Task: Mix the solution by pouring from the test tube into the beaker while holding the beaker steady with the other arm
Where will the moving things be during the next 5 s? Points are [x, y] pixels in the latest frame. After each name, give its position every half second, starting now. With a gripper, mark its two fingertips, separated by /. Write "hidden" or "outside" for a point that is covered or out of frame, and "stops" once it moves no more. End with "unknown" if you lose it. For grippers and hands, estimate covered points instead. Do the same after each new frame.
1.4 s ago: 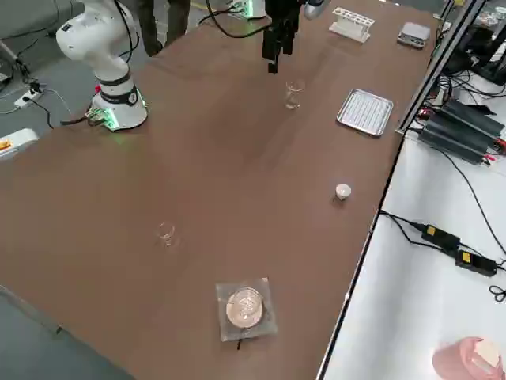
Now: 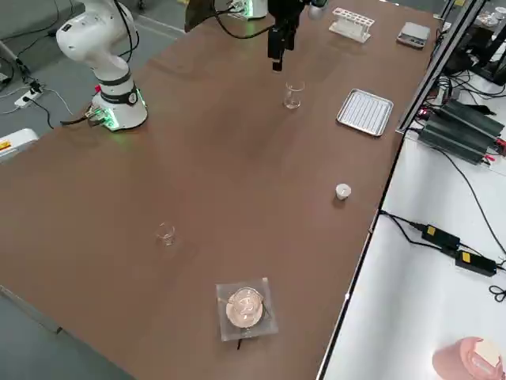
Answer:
robot's left gripper: outside outside outside outside [344, 4]/[357, 10] [348, 5]/[358, 9] [350, 5]/[360, 9] [351, 8]/[359, 11] stops
robot's right gripper: [278, 68]/[289, 49] [293, 73]/[290, 48] [308, 101]/[296, 77] [327, 110]/[310, 91] [315, 110]/[298, 97] [308, 109]/[289, 100] [302, 112]/[285, 102] [301, 110]/[284, 101] stops

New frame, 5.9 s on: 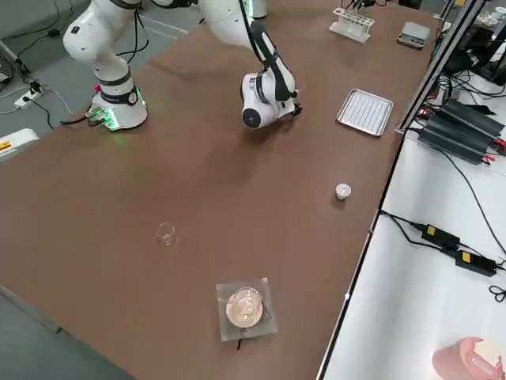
clear glass test tube: [353, 13] [355, 9] [358, 4] [361, 2] [362, 3] [364, 5] [355, 16] [346, 28] [336, 40] [326, 53] [317, 60]
robot's left gripper: [354, 5]/[358, 6] outside outside outside outside outside [358, 4]/[362, 6] [347, 19]/[351, 21] [332, 32]/[336, 35] [325, 47]/[329, 50] [315, 55]/[319, 57]

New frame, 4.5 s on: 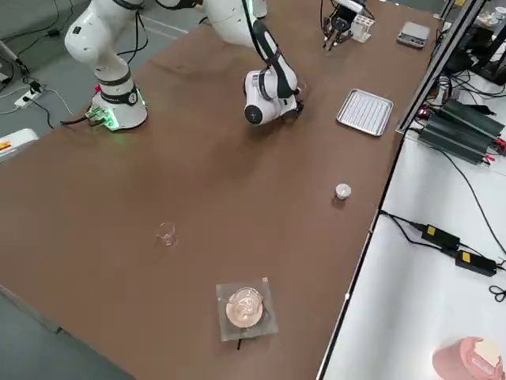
clear glass test tube: [326, 53] [317, 60] [314, 65] [311, 68] [308, 71] [306, 73] [304, 76] stops
robot's left gripper: [325, 47]/[329, 50] [315, 55]/[319, 57] [310, 62]/[315, 63] [310, 66]/[315, 67] [307, 69]/[312, 70] [303, 73]/[308, 74] stops

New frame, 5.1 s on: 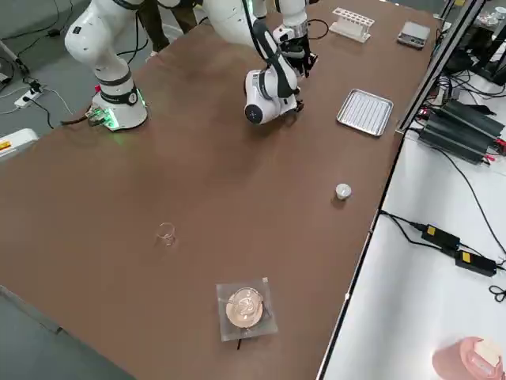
clear glass test tube: [302, 76] [302, 75] [303, 72] [303, 71] [303, 70] [304, 70] [312, 64] [324, 56] [335, 49] [353, 31] [368, 14]
robot's left gripper: [303, 76]/[307, 77] [304, 75]/[308, 76] [304, 73]/[308, 74] [307, 71]/[311, 71] [305, 71]/[309, 71] [304, 72]/[308, 73] [303, 75]/[307, 76] [306, 72]/[310, 73] [328, 52]/[332, 52] [355, 26]/[360, 27] [369, 7]/[373, 9]

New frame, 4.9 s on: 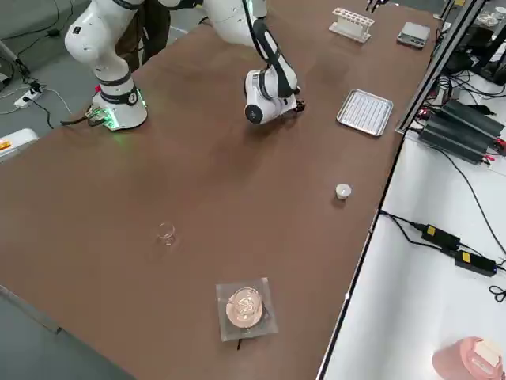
clear glass test tube: [368, 15] [365, 9] [361, 2] hidden hidden hidden hidden hidden [354, 2] [354, 4] [353, 8]
robot's left gripper: [367, 9]/[371, 11] [370, 1]/[373, 3] outside outside outside outside outside outside outside outside outside

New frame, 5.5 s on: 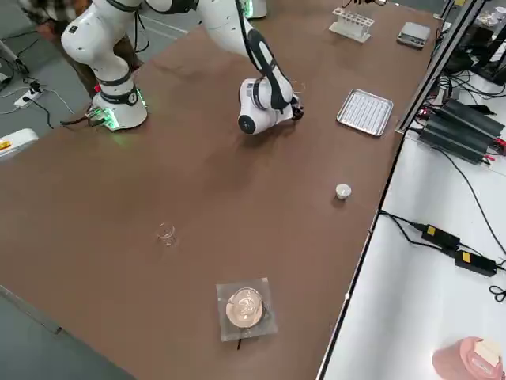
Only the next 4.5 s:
robot's left gripper: outside/[359, 1] [355, 2]/[359, 4] [355, 4]/[358, 5] [353, 8]/[357, 9] [351, 7]/[360, 10] outside/[371, 0] outside outside outside outside
robot's right gripper: [301, 108]/[285, 97] [300, 108]/[284, 97] [299, 110]/[283, 99] [303, 113]/[286, 101] [314, 126]/[296, 112] [330, 131]/[312, 115] [345, 124]/[333, 105] [340, 127]/[341, 104] [329, 115]/[334, 92] [316, 96]/[324, 75]

